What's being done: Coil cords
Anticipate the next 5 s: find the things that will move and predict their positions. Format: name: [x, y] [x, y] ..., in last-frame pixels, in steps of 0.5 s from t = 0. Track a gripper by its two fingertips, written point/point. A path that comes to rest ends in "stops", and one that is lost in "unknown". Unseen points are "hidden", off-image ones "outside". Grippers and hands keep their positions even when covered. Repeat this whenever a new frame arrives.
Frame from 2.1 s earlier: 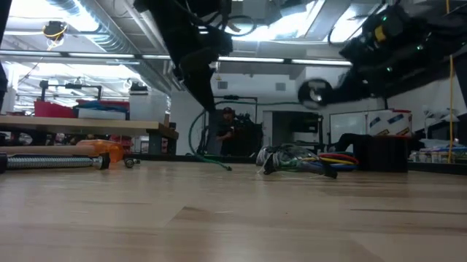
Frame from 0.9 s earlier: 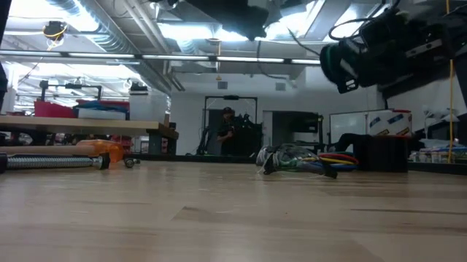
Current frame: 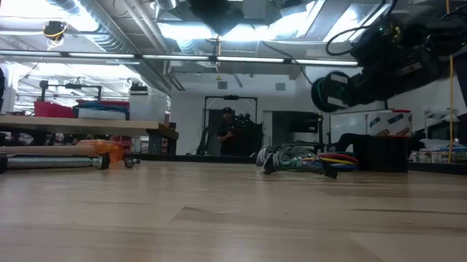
green cord: [270, 55] [249, 93] [250, 89] [278, 67] [270, 64] [252, 66] [237, 80] [233, 98] [274, 127] [275, 129] [273, 133]
black spool with white labels: [325, 95] [311, 64] [330, 94] [352, 67] hidden hidden hidden hidden [312, 7] [307, 12] [298, 16]
robot's left gripper: [226, 29]/[226, 29] [202, 67]/[202, 67] [207, 34]/[207, 34] [214, 11]/[214, 11] [213, 4]/[213, 4] [192, 72]/[192, 72] [168, 113]/[168, 113] [149, 136]/[151, 137] [167, 128]/[173, 130] [226, 74]/[232, 71] [245, 64]/[249, 61]
robot's right gripper: [342, 101]/[342, 101] [315, 61]/[315, 61] [344, 110]/[344, 110] [379, 69]/[379, 69] [388, 52]/[388, 52] [391, 1]/[391, 1] outside outside [313, 15]/[313, 15] [307, 27]/[307, 27] [295, 31]/[295, 31]

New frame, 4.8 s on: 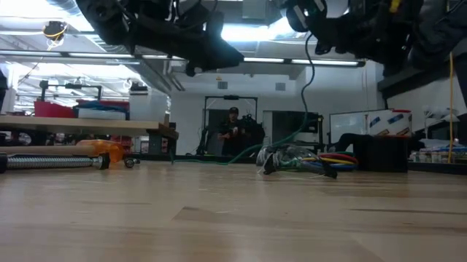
green cord: [274, 132] [273, 133] [272, 134] [271, 134] [271, 135] [270, 134] [270, 134] [267, 134] stops
black spool with white labels: [303, 15] [290, 18] [277, 22] [273, 25] [271, 28] [270, 27] [268, 26] [261, 32] [252, 39] stops
robot's left gripper: [239, 65]/[243, 62] [250, 56]/[254, 52] [254, 46]/[258, 41] [254, 38]/[258, 32] [258, 28]/[262, 22] [261, 27]/[261, 27] [260, 30]/[260, 30] [245, 42]/[245, 42] [243, 41]/[243, 41] stops
robot's right gripper: [302, 24]/[302, 24] [284, 36]/[284, 36] [272, 35]/[272, 35] [271, 37]/[271, 37] [270, 40]/[270, 40] [267, 35]/[267, 35] [269, 34]/[265, 37] [288, 32]/[281, 37] [281, 36]/[274, 42] [268, 38]/[262, 43] [260, 33]/[254, 38]

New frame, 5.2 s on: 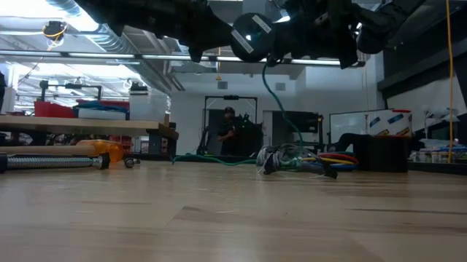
green cord: [264, 134] [264, 135] [263, 134] [263, 133] [260, 122] [255, 122] [250, 126] stops
black spool with white labels: [252, 38] [253, 40] [247, 47] [243, 51] [240, 18] [237, 8] [234, 6] [233, 4] [233, 2] [233, 2] [237, 3]
robot's left gripper: [243, 39]/[243, 39] [244, 38]/[244, 38] [240, 42]/[242, 39] [226, 39]/[234, 37] [226, 50]/[233, 47] [239, 59]/[248, 56] [261, 68]/[271, 65] [269, 69]/[276, 67] [268, 80]/[276, 79] [272, 73]/[279, 71] [277, 74]/[278, 74]
robot's right gripper: [255, 35]/[250, 40] [254, 39]/[253, 40] [249, 46]/[249, 46] [247, 50]/[247, 50] [247, 16]/[247, 16] outside outside stops

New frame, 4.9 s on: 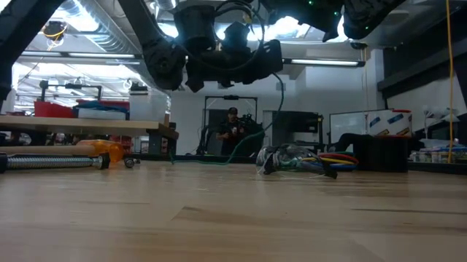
green cord: [248, 128] [250, 133] [242, 135] [236, 136] [232, 136] [228, 136] [223, 136] [221, 136] [227, 137] [237, 141] [238, 141]
black spool with white labels: [234, 2] [246, 7] [254, 31] [256, 49] [252, 56] [247, 64] [253, 76] [263, 94] [271, 110] [250, 106] [243, 89]
robot's left gripper: [275, 71]/[278, 70] [268, 89]/[268, 89] [252, 94]/[253, 94] [230, 103]/[230, 103] [234, 111]/[234, 111] [239, 111]/[239, 111] [219, 119]/[219, 119] [211, 123]/[211, 124] [226, 113]/[226, 113] [250, 92]/[250, 92] [254, 88]/[254, 88]
robot's right gripper: outside outside [257, 30]/[257, 30] [258, 57]/[258, 57] [254, 57]/[254, 57] [249, 57]/[249, 57] [253, 71]/[253, 71] [263, 88]/[263, 88] [269, 102]/[269, 102] [250, 96]/[250, 96] [239, 73]/[239, 73]

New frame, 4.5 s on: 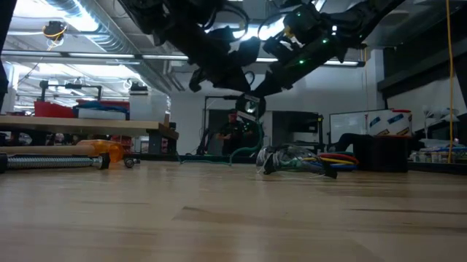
green cord: [237, 141] [238, 141] [238, 141] [229, 135] [222, 132] [215, 128] stops
black spool with white labels: [250, 106] [243, 89] [236, 72] [234, 66] [237, 64] [240, 56] [244, 47] [249, 44] [251, 45] [254, 53] [255, 57]
robot's left gripper: [250, 92]/[250, 92] [254, 88]/[254, 88] [253, 98]/[253, 98] [226, 103]/[226, 103] [216, 103]/[217, 103] [214, 105]/[220, 107] [213, 105]/[219, 108] [210, 107]/[216, 110] [212, 109]/[213, 109] [210, 110]/[210, 110] [208, 109]/[212, 112]
robot's right gripper: [250, 96]/[250, 96] [239, 73]/[239, 73] [236, 63]/[236, 63] [241, 63]/[241, 63] [244, 59]/[244, 59] [245, 53]/[245, 53] [246, 49]/[246, 49] [253, 43]/[253, 43] [254, 45]/[254, 45] [257, 53]/[257, 53] [258, 55]/[258, 55]

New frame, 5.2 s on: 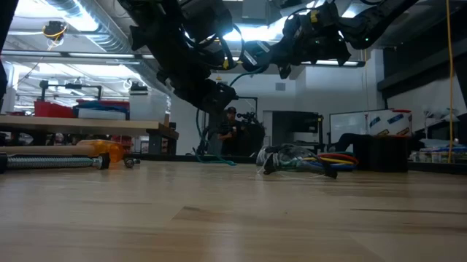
green cord: [215, 126] [215, 127] [216, 129] [217, 130] [217, 131] [216, 132] [217, 134] [222, 133] [229, 131] [238, 131] [241, 127]
black spool with white labels: [255, 57] [256, 62] [256, 67] [256, 69] [255, 72] [258, 74] [266, 86] [269, 103] [255, 102] [240, 90] [234, 78]
robot's left gripper: [207, 109]/[213, 112] [208, 110]/[211, 112] [208, 109]/[211, 112] [211, 115]/[216, 118] [215, 116]/[216, 117] [214, 117]/[214, 117] [200, 125]/[200, 125] [220, 115]/[220, 115] [250, 95]/[250, 95] [257, 89]/[257, 89] [262, 80]/[262, 80]
robot's right gripper: [258, 55]/[258, 55] [259, 60]/[259, 60] [258, 66]/[258, 66] [258, 66]/[258, 66] [258, 69]/[258, 69] [259, 72]/[259, 72] [267, 83]/[267, 83] [270, 102]/[270, 102] [258, 98]/[258, 98] [243, 83]/[243, 83] [240, 77]/[240, 77]

